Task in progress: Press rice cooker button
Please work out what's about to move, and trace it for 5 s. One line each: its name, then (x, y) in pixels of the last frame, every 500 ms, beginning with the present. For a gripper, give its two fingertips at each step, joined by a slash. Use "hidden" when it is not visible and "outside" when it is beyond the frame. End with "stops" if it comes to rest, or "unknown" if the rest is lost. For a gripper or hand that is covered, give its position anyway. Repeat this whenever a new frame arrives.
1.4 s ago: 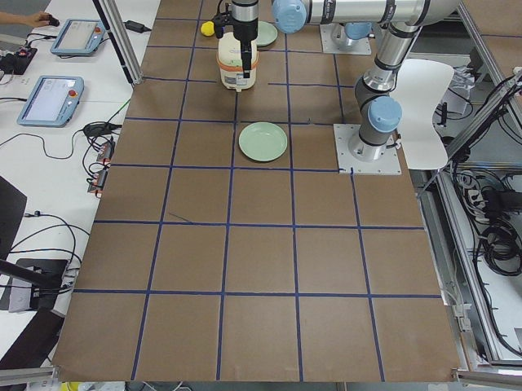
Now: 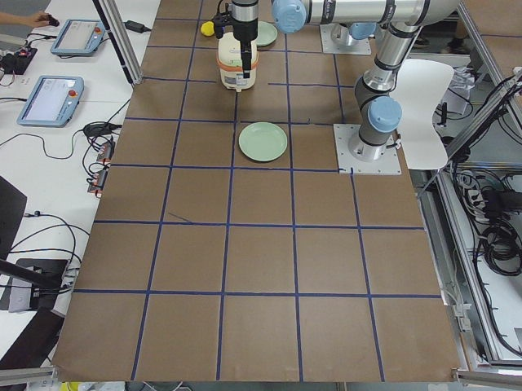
left gripper: (239, 29)/(239, 29) (238, 31)/(238, 31) (238, 33)/(238, 33) (238, 37)/(238, 37) (238, 40)/(238, 40) (238, 39)/(238, 39) (238, 35)/(238, 35) (238, 31)/(238, 31) stops

